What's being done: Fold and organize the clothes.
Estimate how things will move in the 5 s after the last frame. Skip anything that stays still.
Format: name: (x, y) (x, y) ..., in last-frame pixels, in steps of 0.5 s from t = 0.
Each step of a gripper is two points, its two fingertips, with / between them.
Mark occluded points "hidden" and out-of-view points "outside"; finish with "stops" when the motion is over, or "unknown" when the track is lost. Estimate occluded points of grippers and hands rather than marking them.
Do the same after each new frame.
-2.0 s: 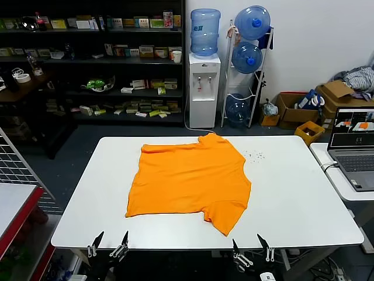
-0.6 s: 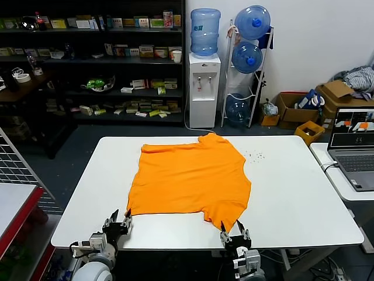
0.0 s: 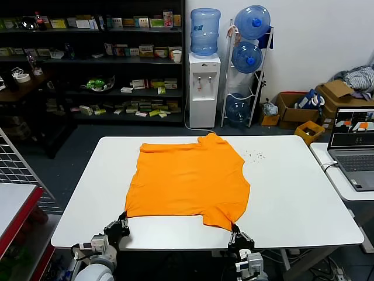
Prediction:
orange T-shirt: (191, 181) (196, 191) (200, 196) (198, 187) (198, 183) (198, 183) (198, 183) (198, 183) (198, 183) (198, 185) (198, 196)
robot's left gripper: (124, 210)/(125, 210) (125, 221)/(126, 221) (129, 217)/(130, 217) (131, 191)/(133, 191) (134, 185)/(136, 185) (126, 187)/(139, 186) (125, 203)/(146, 201) (125, 206)/(146, 204) (131, 206)/(140, 205) (131, 205)/(132, 205) (128, 217)/(129, 217)
robot's right gripper: (237, 224)/(235, 224) (253, 240)/(251, 241) (259, 224)/(257, 224) (255, 197)/(253, 197) (246, 183)/(243, 183) (256, 181)/(241, 183) (263, 202)/(242, 206) (264, 208)/(248, 210) (259, 210)/(256, 210) (263, 210)/(261, 211) (267, 233)/(265, 233)

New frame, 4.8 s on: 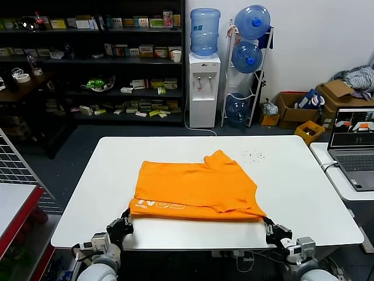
orange T-shirt: (198, 190) (199, 205) (199, 205) (199, 205) (199, 205) (199, 205) (199, 205) (199, 205) (199, 205) (199, 206) (199, 211)
robot's left gripper: (127, 209)/(129, 208) (128, 228)/(130, 227) (117, 211)/(132, 210) (127, 178)/(146, 176) (132, 171)/(150, 170) (133, 170)/(150, 170) (139, 170)/(147, 170) (143, 170)/(144, 170) (140, 168)/(141, 168) (141, 174)/(142, 174) (142, 185)/(144, 185)
robot's right gripper: (266, 222)/(264, 222) (272, 240)/(267, 241) (280, 209)/(260, 212) (253, 163)/(234, 164) (237, 162)/(219, 163) (232, 167)/(218, 167) (226, 166)/(222, 166) (226, 161)/(224, 161) (232, 164)/(231, 164) (243, 179)/(241, 179) (252, 196)/(248, 196)

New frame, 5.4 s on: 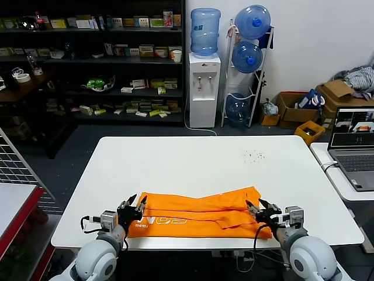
orange T-shirt: (200, 215) (200, 215) (200, 215) (198, 215) (178, 215) (140, 212) (131, 211) (144, 211) (150, 211) stops
robot's left gripper: (136, 194)/(148, 196) (129, 202)/(150, 203) (135, 207)/(147, 207) (140, 206)/(142, 206) (125, 201)/(127, 201) (78, 195)/(80, 195) (77, 189)/(79, 189) (132, 194)/(134, 194) (161, 195)/(163, 194) (159, 193)/(173, 190) (115, 198)/(136, 196)
robot's right gripper: (262, 202)/(247, 203) (271, 205)/(249, 207) (273, 207)/(250, 208) (272, 209)/(250, 210) (268, 207)/(246, 208) (262, 205)/(240, 206) (262, 208)/(241, 208) (264, 212)/(242, 212) stops

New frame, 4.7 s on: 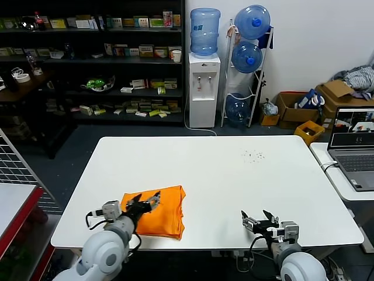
orange T-shirt: (152, 212) (152, 212) (151, 212) (149, 212) (146, 211) (139, 209) (113, 204) (88, 199) (112, 202) (161, 201) (189, 200)
robot's left gripper: (143, 194)/(161, 191) (108, 201)/(128, 198) (109, 205)/(128, 203) (118, 205)/(126, 204) (124, 203)/(125, 203) (113, 191)/(114, 191) (83, 181)/(84, 181) (58, 173)/(60, 173) (121, 187)/(122, 186) (190, 185)/(191, 185) (219, 188)/(220, 187)
robot's right gripper: (264, 212)/(242, 212) (263, 212)/(241, 212) (264, 213)/(242, 213) (264, 213)/(242, 213) (264, 213)/(242, 213) (265, 208)/(243, 208) (265, 202)/(244, 202) (266, 201)/(244, 202) (273, 209)/(250, 208) (277, 215)/(254, 214) (279, 215)/(256, 213)

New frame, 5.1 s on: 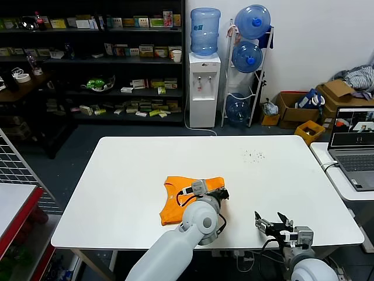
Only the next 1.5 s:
orange T-shirt: (193, 200) (201, 201) (204, 201) (204, 201)
robot's left gripper: (221, 187)/(223, 187) (226, 184)/(231, 182) (158, 176)/(174, 172) (110, 189)/(134, 190)
robot's right gripper: (279, 214)/(256, 213) (279, 211)/(256, 211) (299, 203)/(276, 204) (304, 201)/(279, 204)

